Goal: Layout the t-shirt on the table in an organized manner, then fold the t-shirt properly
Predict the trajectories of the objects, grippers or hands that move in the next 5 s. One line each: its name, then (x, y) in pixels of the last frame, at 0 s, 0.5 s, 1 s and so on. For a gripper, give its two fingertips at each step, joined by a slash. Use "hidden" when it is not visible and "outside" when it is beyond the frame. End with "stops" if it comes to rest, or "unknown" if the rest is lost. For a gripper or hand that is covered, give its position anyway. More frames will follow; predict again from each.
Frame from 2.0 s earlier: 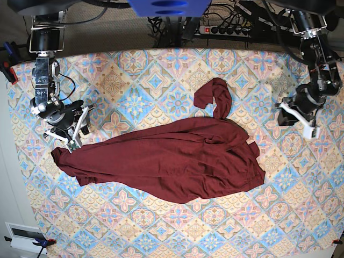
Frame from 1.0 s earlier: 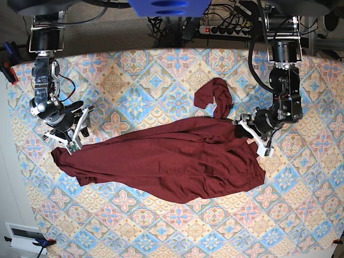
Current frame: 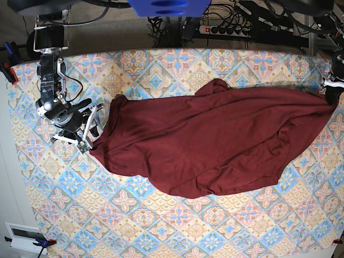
dark red long-sleeved t-shirt: (210, 138) (210, 137) (210, 136) (210, 136) (210, 136) (211, 139) (207, 158) (196, 160) (198, 156) (201, 153) (202, 150)
robot's left gripper: (331, 105)/(330, 105) (329, 101)/(329, 101) (326, 101)/(325, 102) (322, 102)/(322, 103) (321, 102)/(321, 103) (320, 103)/(320, 103) (321, 108)/(321, 108) (338, 126)/(338, 127) (338, 131)/(338, 131) (334, 123)/(334, 123) (331, 123)/(330, 123)
robot's right gripper: (94, 133)/(88, 137) (99, 121)/(92, 125) (88, 153)/(79, 157) (97, 148)/(88, 151) (100, 142)/(93, 143) (95, 174)/(94, 174) (54, 212)/(53, 212) (52, 217)/(51, 217) (74, 203)/(74, 204) (80, 165)/(76, 168) (102, 119)/(97, 125)

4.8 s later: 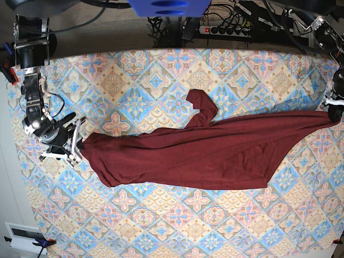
robot's left gripper: (334, 122)/(333, 122) (330, 122)/(330, 122) (330, 122)/(330, 122) (330, 121)/(329, 121) (324, 122)/(324, 122) (324, 122)/(324, 122) (323, 121)/(323, 121) (322, 115)/(322, 115) (322, 115)/(322, 116) (322, 115)/(322, 115) (320, 114)/(319, 115)
robot's right gripper: (79, 147)/(73, 152) (133, 120)/(127, 127) (155, 115)/(151, 122) (149, 124)/(142, 133) (165, 128)/(158, 139) (168, 129)/(163, 138) (145, 128)/(145, 128) (149, 127)/(145, 132) (145, 123)/(139, 132) (165, 122)/(159, 131) (163, 122)/(157, 131)

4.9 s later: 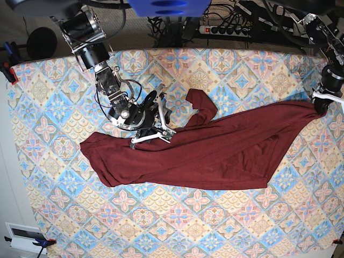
dark red long-sleeved t-shirt: (202, 148) (202, 148) (202, 148) (203, 148) (206, 140) (214, 122) (220, 117) (221, 131) (223, 146) (221, 155) (218, 155)
robot's left gripper: (319, 114)/(319, 114) (320, 114)/(319, 114) (320, 114)/(319, 114) (320, 112)/(320, 112) (319, 102)/(318, 102) (326, 77)/(326, 77) outside outside (339, 167)/(338, 167) (339, 197)/(339, 197) (327, 175)/(320, 178)
robot's right gripper: (163, 122)/(157, 131) (168, 134)/(162, 143) (166, 131)/(162, 136) (162, 135)/(161, 135) (172, 108)/(172, 108) (165, 72)/(164, 73) (162, 79)/(162, 79) (153, 130)/(153, 131) (142, 183)/(142, 183) (158, 223)/(157, 224) (160, 211)/(149, 219)

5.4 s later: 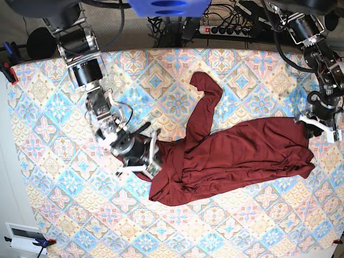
dark red long-sleeved t-shirt: (218, 155) (218, 155) (219, 156) (220, 156) (219, 157) (208, 162) (202, 166) stops
robot's left gripper: (313, 139)/(306, 140) (310, 132)/(302, 133) (305, 130)/(298, 132) (305, 130)/(298, 132) (305, 131)/(298, 132) (305, 130)/(298, 132) (251, 113)/(243, 110) (207, 111)/(198, 105) (200, 109)/(189, 102) (191, 118)/(191, 118) (215, 152)/(215, 152)
robot's right gripper: (157, 162)/(151, 168) (155, 142)/(145, 151) (156, 138)/(146, 147) (152, 151)/(150, 152) (130, 184)/(128, 186) (103, 208)/(98, 209) (102, 183)/(93, 186) (101, 174)/(92, 177) (99, 170)/(90, 173) (98, 173)/(90, 177) (99, 173)/(90, 177)

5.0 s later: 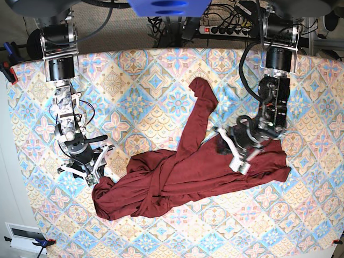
dark red long-sleeved t-shirt: (202, 166) (202, 166) (202, 166) (202, 166) (202, 166) (202, 166) (202, 166) (202, 168) (205, 174) (218, 176) (222, 173)
robot's left gripper: (215, 152)/(215, 152) (197, 122)/(187, 115) (192, 117)/(183, 110) (202, 139)/(202, 138) (202, 138)/(199, 137) (207, 116)/(196, 109) (192, 115)/(184, 111) (208, 137)/(207, 137) (263, 194)/(262, 194) (338, 230)/(337, 231) (303, 183)/(291, 184)
robot's right gripper: (99, 173)/(90, 177) (98, 173)/(90, 176) (99, 173)/(90, 177) (100, 167)/(91, 171) (100, 164)/(92, 167) (100, 164)/(91, 167) (100, 164)/(92, 167) (101, 169)/(92, 172) (102, 166)/(94, 170) (105, 165)/(96, 169) (107, 163)/(98, 167)

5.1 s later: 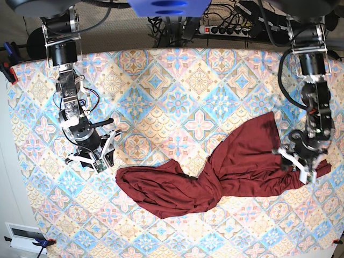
dark red long-sleeved t-shirt: (223, 173) (223, 173) (223, 173) (224, 171) (232, 158) (257, 140) stops
robot's left gripper: (294, 170)/(281, 170) (256, 132)/(243, 127) (263, 135)/(252, 130) (259, 123)/(258, 123) (331, 123)/(330, 123) outside (343, 92)/(334, 87) (335, 91)/(326, 87) (330, 91)/(320, 87) (330, 91)/(321, 87) (327, 92)/(318, 88)
robot's right gripper: (108, 162)/(100, 167) (113, 160)/(105, 165) (114, 161)/(105, 166) (115, 160)/(106, 165) (145, 133)/(137, 140) (167, 115)/(161, 124) (201, 98)/(197, 108) (210, 95)/(207, 107) (209, 105)/(206, 117) (222, 102)/(219, 114) (220, 105)/(220, 110)

